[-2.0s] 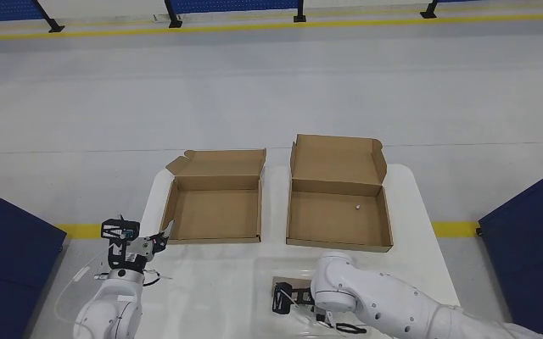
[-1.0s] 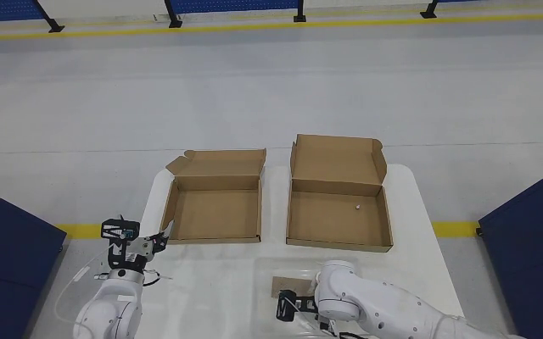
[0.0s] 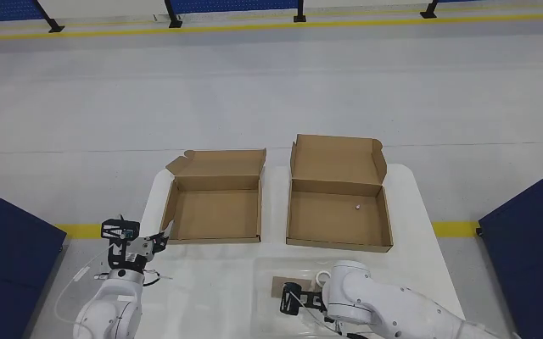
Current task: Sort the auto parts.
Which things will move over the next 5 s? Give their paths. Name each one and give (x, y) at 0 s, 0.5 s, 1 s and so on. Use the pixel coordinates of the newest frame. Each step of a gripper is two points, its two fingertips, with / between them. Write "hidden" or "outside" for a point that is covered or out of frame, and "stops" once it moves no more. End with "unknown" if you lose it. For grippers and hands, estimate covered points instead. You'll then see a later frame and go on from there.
small silver bolt: hidden (312, 306) (314, 305) (321, 301) (322, 308) (328, 299) (379, 288) (400, 292) (436, 283) (446, 253) (451, 220)
robot's right gripper: (325, 307)/(325, 306) (313, 306)/(313, 305) (315, 306)/(315, 305) (323, 300)/(323, 299) (324, 308)/(323, 307) (329, 298)/(329, 298) (393, 284)/(392, 284) (408, 292)/(405, 293) (439, 277)/(436, 279) (443, 267)/(440, 269) (452, 218)/(449, 220)

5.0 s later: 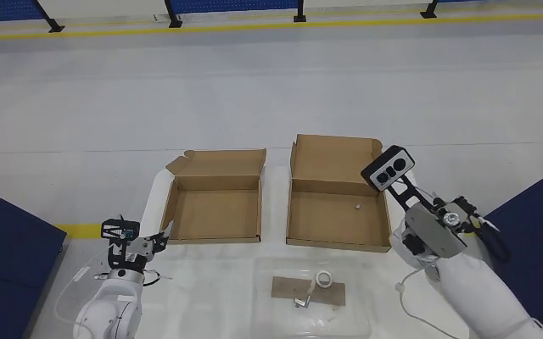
small silver bolt: (451, 220) (442, 201) (430, 183) (423, 176) (397, 173) (398, 164) (419, 161) (444, 186) (449, 193) (445, 209) (432, 213)
robot's right gripper: (452, 218)/(449, 220) (450, 208)/(448, 210) (433, 182)/(431, 183) (426, 176)/(424, 177) (399, 174)/(397, 176) (400, 167)/(398, 168) (421, 163)/(418, 165) (441, 189)/(438, 190) (451, 191)/(448, 193) (449, 215)/(447, 216) (435, 215)/(433, 216)

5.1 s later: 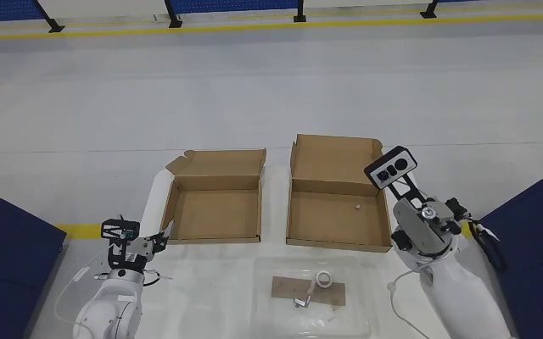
small silver bolt: (428, 214) (425, 210) (421, 208) (415, 209) (396, 212) (371, 207) (362, 199) (353, 192) (353, 192) hidden hidden
robot's right gripper: (431, 213)/(428, 215) (428, 210)/(425, 212) (424, 209)/(421, 210) (416, 211)/(414, 212) (400, 208)/(398, 209) (373, 212)/(373, 212) (364, 204)/(364, 204) (353, 192)/(353, 192) (352, 192)/(353, 193) (342, 189)/(343, 190) (339, 197)/(339, 197)

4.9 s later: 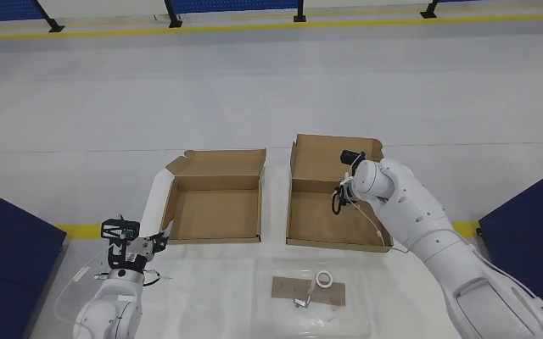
robot's right gripper: (339, 197)/(339, 197) (340, 203)/(341, 204) (342, 207)/(343, 208) (336, 206)/(346, 208) (317, 196)/(355, 205) (314, 195)/(353, 203) (302, 207)/(342, 199) (304, 228)/(342, 210) (297, 266)/(326, 225) (297, 281)/(320, 234) (291, 302)/(306, 251)

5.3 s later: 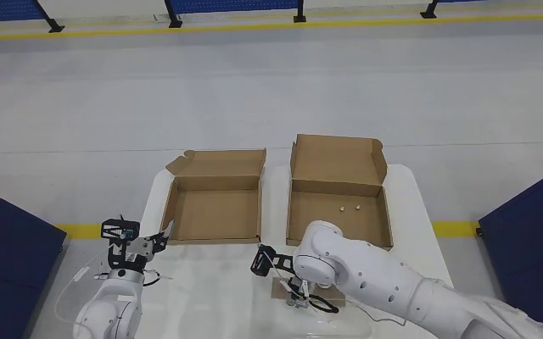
robot's right gripper: (288, 307)/(305, 257) (287, 306)/(305, 257) (287, 313)/(304, 259) (288, 325)/(305, 273) (288, 328)/(305, 277) (290, 333)/(305, 281) (291, 333)/(305, 282) (294, 321)/(302, 296) (295, 320)/(302, 296) (297, 315)/(301, 302) (295, 318)/(300, 296)

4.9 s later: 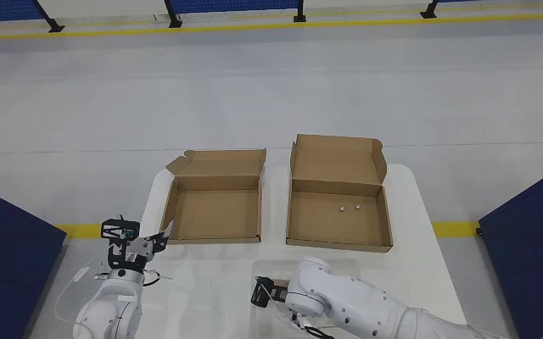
L-shaped metal part: hidden hidden hidden hidden hidden hidden (310, 293) (311, 292) (319, 290) (327, 290) (346, 253)
robot's right gripper: (295, 317)/(300, 297) (294, 318)/(299, 298) (296, 311)/(297, 305) (290, 305)/(291, 300) (286, 300)/(288, 295) (288, 300)/(289, 295) (310, 293)/(310, 288) (309, 292)/(308, 287) (329, 287)/(326, 282) (335, 288)/(330, 283) (353, 249)/(347, 245)

